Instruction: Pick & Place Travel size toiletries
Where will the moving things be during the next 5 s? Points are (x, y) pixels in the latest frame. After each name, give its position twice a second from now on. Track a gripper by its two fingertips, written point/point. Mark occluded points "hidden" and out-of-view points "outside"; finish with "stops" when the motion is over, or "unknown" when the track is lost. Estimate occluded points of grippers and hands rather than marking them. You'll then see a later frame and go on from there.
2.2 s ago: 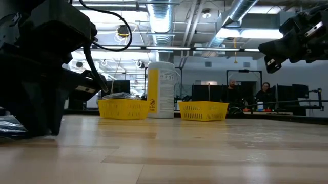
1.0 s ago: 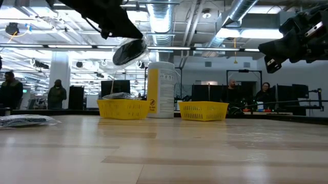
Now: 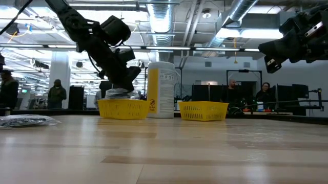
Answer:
robot's left gripper: (133, 91)/(133, 91) (129, 95)/(133, 95) (133, 71)/(137, 69) (142, 36)/(142, 36) (140, 33)/(140, 33) (141, 51)/(141, 51) (142, 54)/(142, 54) (132, 78)/(132, 78) (140, 81)/(140, 81) (140, 69)/(140, 69) (132, 86)/(132, 86)

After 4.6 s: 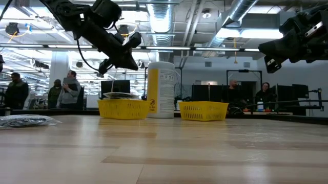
dark toiletry item in clear plastic bag: (27, 121) (27, 121) (27, 121) (27, 121) (27, 121) (26, 121) (26, 121) (24, 119) (40, 102) (79, 75) (107, 58)
robot's left gripper: (138, 69)/(138, 69) (131, 87)/(131, 87) (125, 101)/(125, 101) (131, 31)/(131, 30) outside (79, 81)/(62, 73) (52, 124)/(38, 128) (47, 127)/(38, 129) (58, 106)/(58, 106) (113, 38)/(113, 38) (117, 13)/(118, 13)

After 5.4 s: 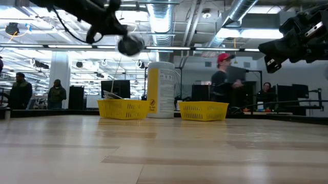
dark toiletry item in clear plastic bag: (130, 45) (128, 80) (127, 96) (118, 97) stops
robot's left gripper: (127, 34)/(127, 34) (131, 71)/(131, 71) (130, 70)/(134, 70) (135, 27)/(138, 16) outside outside outside outside (83, 11)/(83, 11) (86, 30)/(86, 30) (86, 33)/(86, 33)

